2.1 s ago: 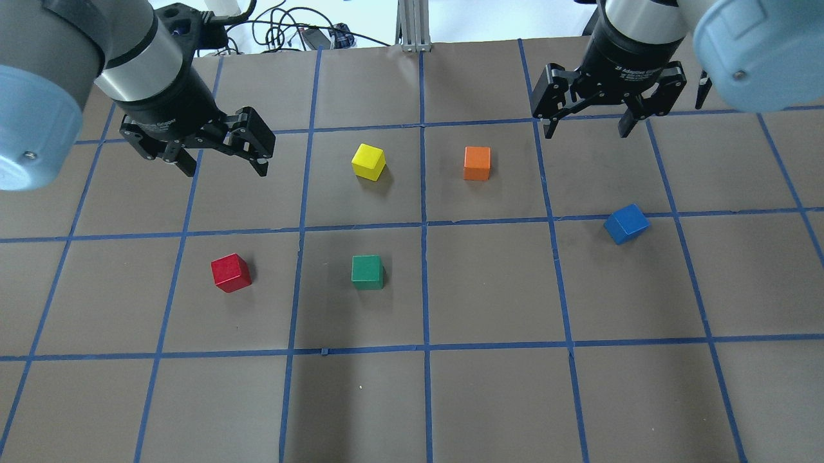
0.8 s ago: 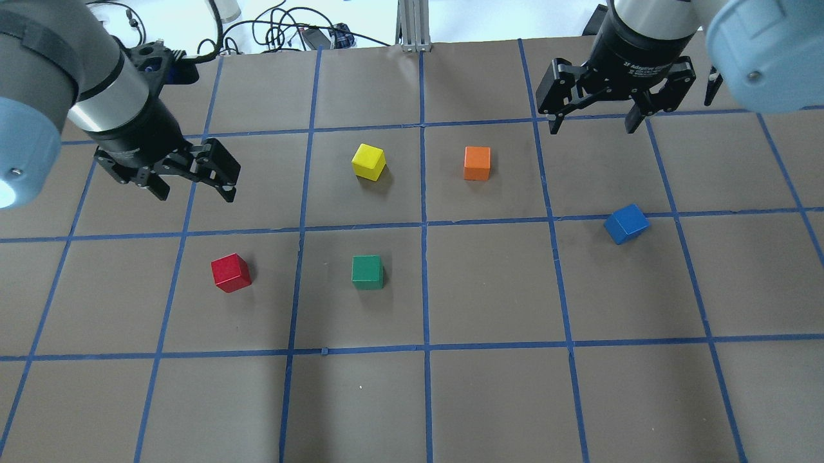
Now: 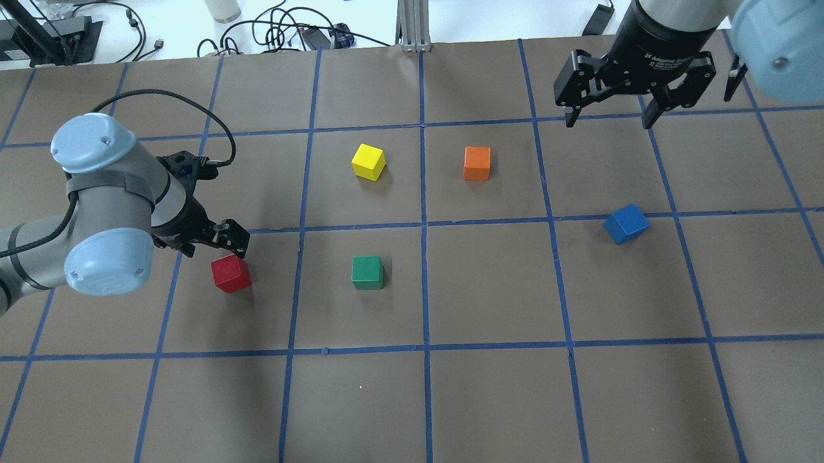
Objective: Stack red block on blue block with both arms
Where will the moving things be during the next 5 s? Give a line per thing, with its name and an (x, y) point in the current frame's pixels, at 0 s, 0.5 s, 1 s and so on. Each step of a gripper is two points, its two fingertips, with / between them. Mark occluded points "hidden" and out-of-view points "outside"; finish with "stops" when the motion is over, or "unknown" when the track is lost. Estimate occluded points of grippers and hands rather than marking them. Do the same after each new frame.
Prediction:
red block: (230, 273) (230, 273) (228, 268) (224, 260) (237, 204) (386, 176) (427, 188) (437, 210) (444, 224) stops
robot's left gripper: (193, 251)/(241, 252) (203, 265)/(249, 263) (205, 274)/(244, 272) (206, 250)/(233, 249) (263, 175)/(292, 176) (381, 171)/(410, 171) (435, 192)/(463, 192) (437, 217)/(465, 218) (415, 213)/(463, 213) (319, 146)/(373, 141) (183, 123)/(245, 122)
robot's right gripper: (571, 122)/(641, 123) (570, 123)/(640, 124) (571, 124)/(640, 126) (570, 125)/(640, 127) (570, 127)/(640, 129) (570, 127)/(640, 129) (571, 129)/(642, 131) (571, 129)/(641, 130) (571, 128)/(641, 130) (563, 133)/(633, 135) (488, 161)/(549, 157)

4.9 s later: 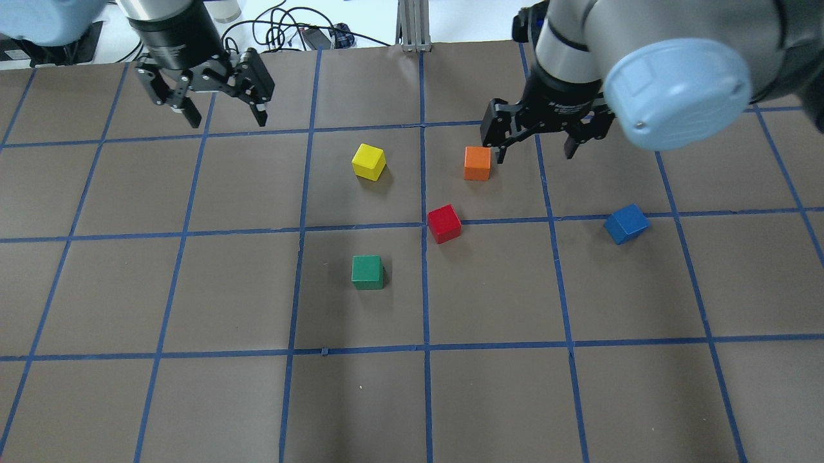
red block: (444, 224) (444, 224) (444, 224) (444, 224) (452, 220) (495, 201) (539, 181) (592, 168) (629, 173) (639, 185) (641, 198)
robot's left gripper: (201, 123)/(262, 122) (138, 131)/(203, 131) (137, 140)/(202, 140) (145, 148)/(209, 148) (150, 150)/(213, 148) (153, 152)/(216, 150) (153, 152)/(216, 150) (158, 154)/(220, 152) (176, 154)/(236, 154) (185, 155)/(245, 155) (185, 155)/(245, 156)
robot's right gripper: (503, 157)/(565, 154) (442, 178)/(493, 170) (434, 194)/(479, 183) (425, 209)/(468, 198) (424, 229)/(464, 216) (437, 226)/(461, 217) (481, 198)/(508, 191) (585, 168)/(617, 166) (610, 179)/(642, 177) (629, 192)/(658, 184) (625, 216)/(651, 205)

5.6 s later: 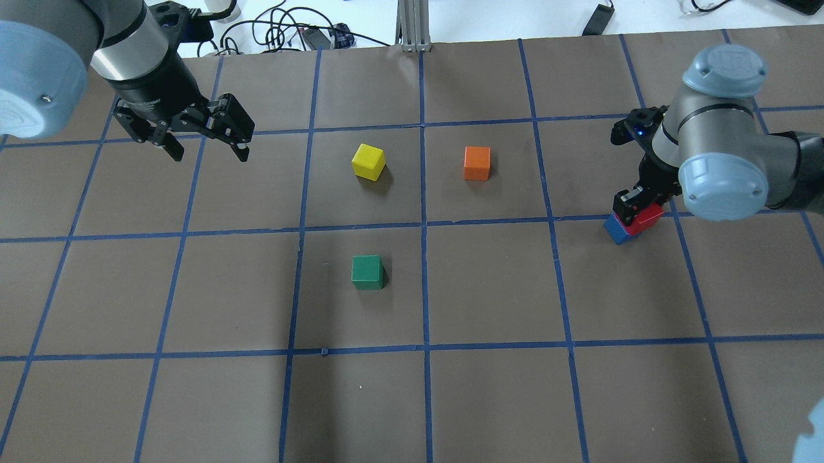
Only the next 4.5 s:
robot's right gripper: (626, 221)/(650, 209) (626, 214)/(651, 203) (626, 215)/(651, 204) (624, 217)/(649, 207) (622, 218)/(648, 207) (621, 213)/(663, 194) (630, 183)/(681, 165) (569, 158)/(629, 145) (567, 126)/(634, 120) (567, 113)/(636, 114)

